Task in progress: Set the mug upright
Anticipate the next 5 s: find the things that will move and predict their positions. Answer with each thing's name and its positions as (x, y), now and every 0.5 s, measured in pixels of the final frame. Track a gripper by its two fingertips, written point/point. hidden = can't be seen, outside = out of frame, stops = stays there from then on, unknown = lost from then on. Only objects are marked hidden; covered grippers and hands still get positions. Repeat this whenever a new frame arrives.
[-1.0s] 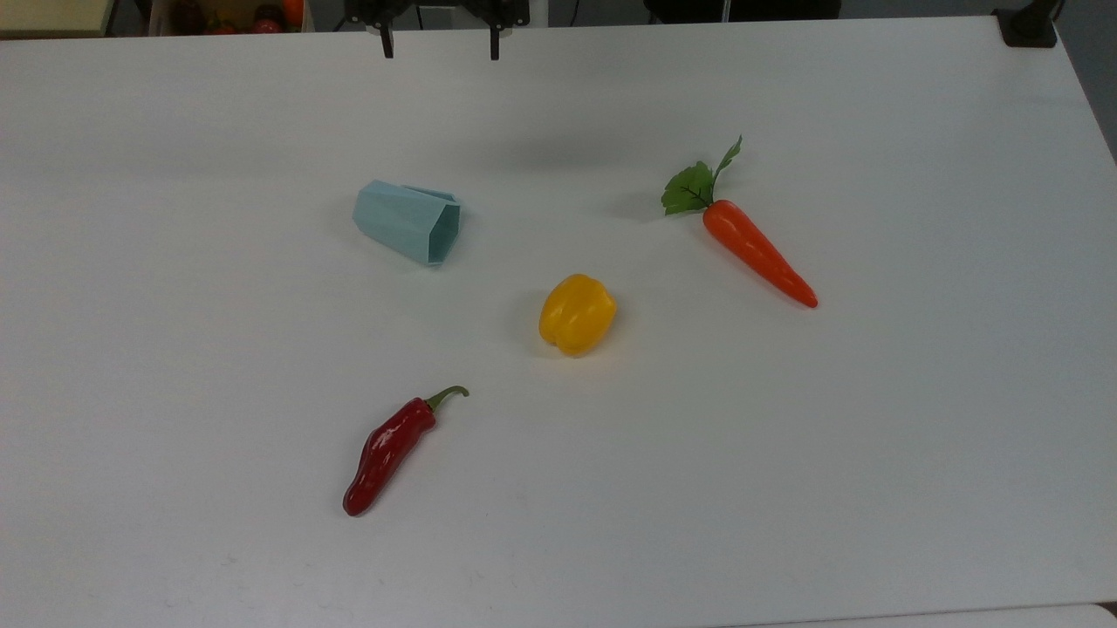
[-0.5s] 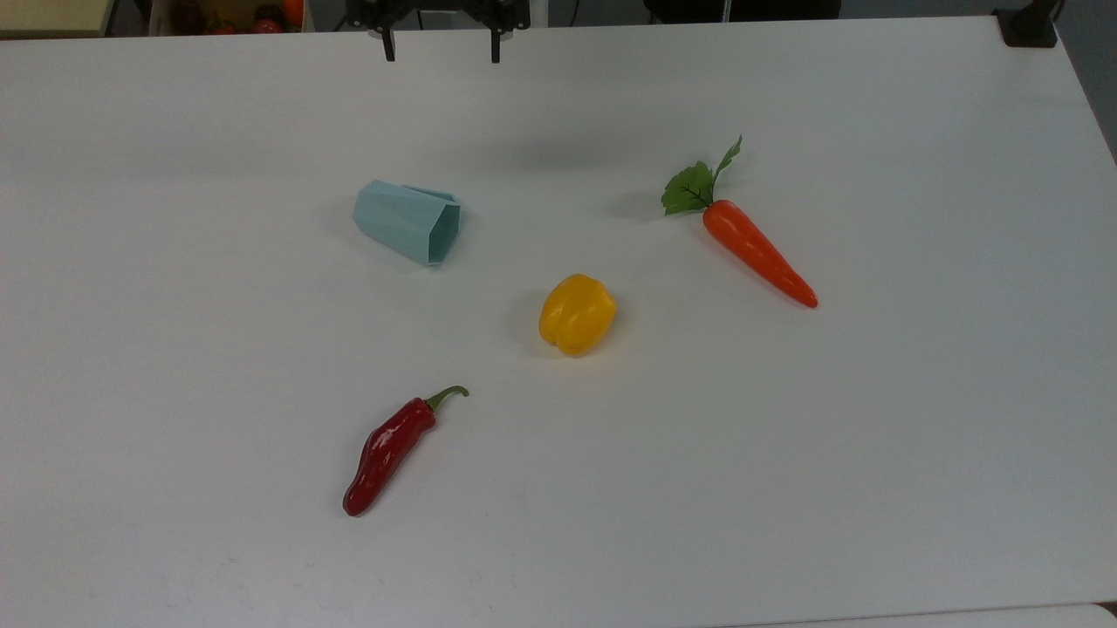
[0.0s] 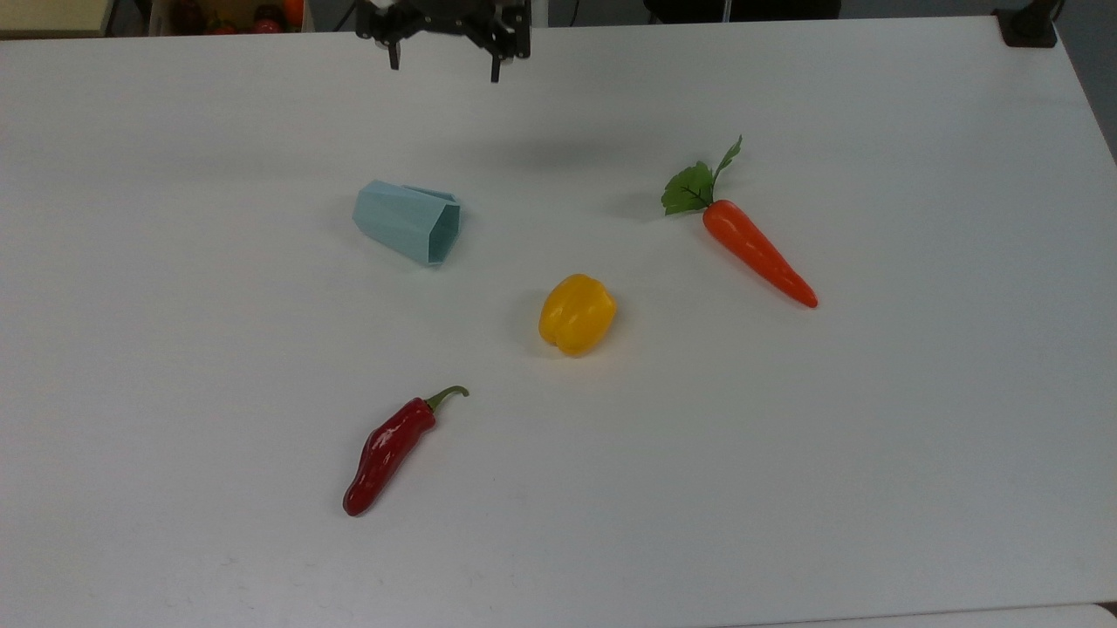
light blue hexagonal mug: (408, 222) (408, 222) (408, 222) (408, 222) (407, 222) (400, 211) (409, 199) (479, 210) (505, 240) (494, 235) (494, 235)
robot gripper: (394, 70)/(494, 82) (403, 130)/(486, 166) (398, 167)/(466, 213) (398, 189)/(448, 237) (393, 199)/(431, 229) (385, 190)/(412, 212) (381, 185)/(409, 203) (444, 208)/(473, 206) (465, 244)/(499, 232) (419, 226)/(493, 207) (387, 140)/(489, 147)

